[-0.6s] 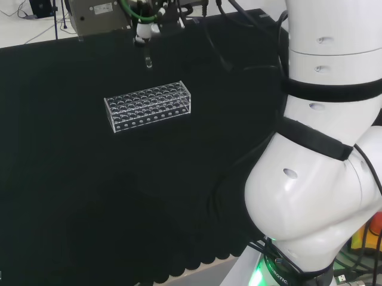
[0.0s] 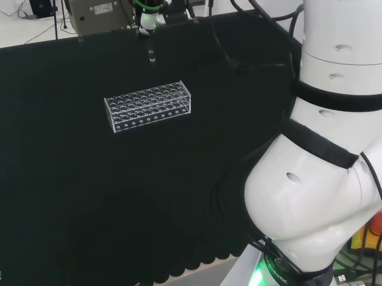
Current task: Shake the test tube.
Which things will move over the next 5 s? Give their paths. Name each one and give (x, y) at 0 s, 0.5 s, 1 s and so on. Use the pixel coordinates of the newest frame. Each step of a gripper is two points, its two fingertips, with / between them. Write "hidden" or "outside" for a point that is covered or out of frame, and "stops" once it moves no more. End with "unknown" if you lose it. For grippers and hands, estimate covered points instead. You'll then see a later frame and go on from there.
clear glass test tube: (150, 45) (147, 45) (143, 45) (140, 45) (211, 33) (220, 32) (171, 40) (152, 43) (133, 46) (192, 42) (211, 35)
robot gripper: (144, 36)/(152, 32) (141, 36)/(149, 32) (137, 36)/(145, 32) (134, 36)/(142, 32) (204, 24)/(211, 20) (212, 22)/(220, 19) (165, 30)/(173, 26) (146, 33)/(154, 30) (127, 36)/(135, 33) (184, 32)/(193, 29) (203, 25)/(211, 21)

